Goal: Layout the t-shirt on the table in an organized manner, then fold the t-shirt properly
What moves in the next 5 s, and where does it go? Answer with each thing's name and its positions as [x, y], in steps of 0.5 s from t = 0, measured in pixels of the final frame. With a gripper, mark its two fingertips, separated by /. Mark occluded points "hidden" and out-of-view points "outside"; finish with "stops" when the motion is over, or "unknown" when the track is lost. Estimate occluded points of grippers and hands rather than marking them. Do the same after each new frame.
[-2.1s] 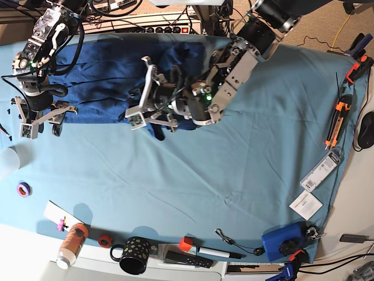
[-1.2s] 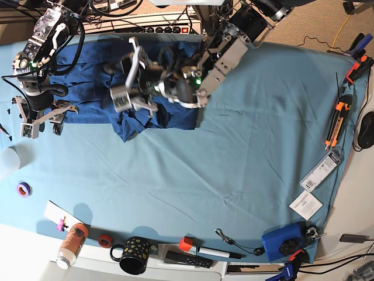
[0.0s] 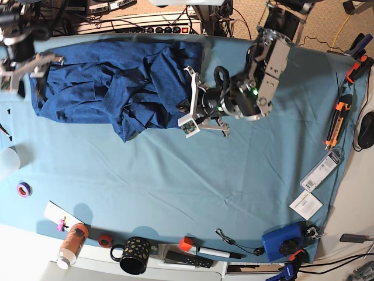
robot's left gripper: [180, 111]/[179, 111] [187, 119]/[187, 119] [191, 117]/[191, 117] [175, 97]/[175, 96] [135, 54]/[135, 54] [101, 42]/[101, 42] [116, 67]/[116, 66] [147, 97]/[147, 97] [170, 102]/[170, 101] [169, 100]/[169, 99] [168, 99]/[168, 98]
robot's right gripper: [47, 90]/[31, 90] [56, 74]/[40, 72] [57, 75]/[42, 73] [57, 75]/[42, 74] [57, 75]/[42, 74] [59, 75]/[43, 75] [107, 78]/[107, 78] [140, 92]/[140, 92] [142, 105]/[141, 105] [74, 117]/[74, 117] [5, 111]/outside

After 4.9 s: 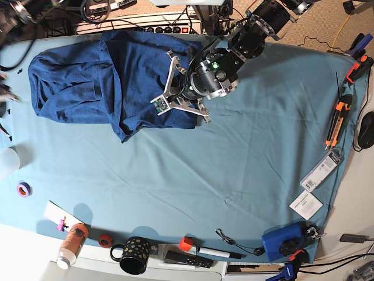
robot's right gripper: [8, 111]/[7, 111] [21, 98]/[19, 92] [32, 95]/[28, 88] [45, 99]/[40, 93] [39, 98]/[32, 91] [39, 102]/[33, 95] [38, 102]/[32, 95] [44, 99]/[39, 93] [48, 92]/[43, 86] [72, 100]/[66, 96] [75, 96]/[70, 92]

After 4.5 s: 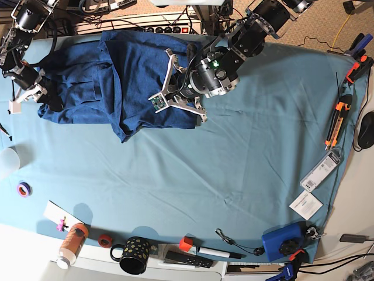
dark blue t-shirt: [122, 83] [123, 83] [124, 83] [130, 82] [138, 82] [147, 81] [151, 81] [154, 81] [156, 81] stops
robot's left gripper: [164, 98]/[164, 97] [164, 98]/[164, 97] [166, 99]/[166, 99] [185, 114]/[185, 114] [187, 102]/[187, 101] [187, 102]/[187, 102] [190, 128]/[190, 127] [187, 124]/[187, 123] [194, 129]/[194, 129] [221, 155]/[221, 155] [229, 150]/[229, 150]
robot's right gripper: [72, 100]/[66, 96] [75, 96]/[70, 92] [77, 89]/[75, 87] [75, 95]/[75, 94] [102, 86]/[101, 86] [123, 97]/[122, 98] [164, 77]/[163, 78] [170, 93]/[169, 94] [178, 96]/[176, 97] [185, 91]/[173, 99] [202, 85]/[192, 96]

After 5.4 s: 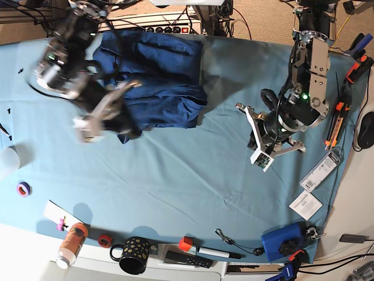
dark blue t-shirt: [156, 81] [156, 81] [156, 81] [158, 81] [158, 81] [157, 81] [157, 81] [164, 79] stops
robot's right gripper: [140, 128]/[140, 128] [84, 94]/[83, 94] [94, 78]/[94, 78] [138, 82]/[138, 82] [182, 60]/[181, 60] [111, 90]/[111, 90] [122, 97]/[121, 97] [149, 80]/[149, 80] [157, 81]/[157, 81] [176, 65]/[176, 65] [199, 43]/[199, 43]

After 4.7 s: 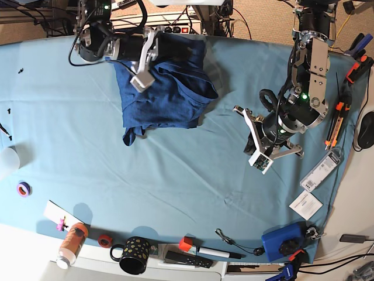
robot's left gripper: [247, 155]/[247, 155] [247, 155]/[247, 155] [173, 112]/[173, 111] [162, 92]/[162, 91] [164, 92]/[164, 92] [166, 88]/[166, 88] [169, 90]/[169, 90] [170, 91]/[169, 91] [170, 91]/[169, 91] [171, 125]/[171, 125] [174, 125]/[168, 118]
robot's right gripper: [191, 48]/[191, 48] [167, 69]/[167, 70] [97, 73]/[97, 73] [98, 53]/[98, 53] [107, 81]/[107, 81] [131, 75]/[130, 75] [137, 50]/[137, 50] [142, 40]/[142, 40] [147, 46]/[146, 46] [117, 100]/[117, 101] [118, 112]/[110, 111]

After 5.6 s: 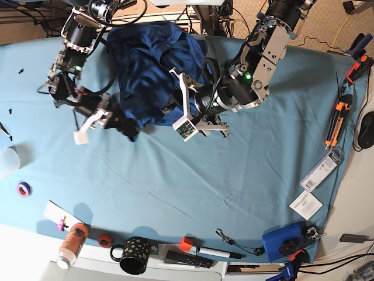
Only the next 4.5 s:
dark blue t-shirt: [160, 74] [160, 74] [160, 74] [160, 74] [160, 74] [160, 74] [156, 77] [147, 84] [110, 84] [98, 82]
robot's left gripper: [178, 128]/[165, 113] [182, 127]/[169, 113] [221, 131]/[205, 121] [227, 73]/[213, 64] [210, 57]/[195, 47] [189, 58]/[176, 49] [184, 49]/[182, 48] [177, 78]/[174, 75] [131, 80]/[129, 77] [126, 101]/[124, 98]
robot's right gripper: [142, 126]/[137, 124] [154, 116]/[147, 115] [145, 113]/[144, 113] [145, 113]/[144, 113] [145, 113]/[144, 113] [145, 113]/[144, 113] [145, 114]/[144, 114] [115, 122]/[114, 121] [78, 115]/[78, 114] [52, 89]/[52, 89]

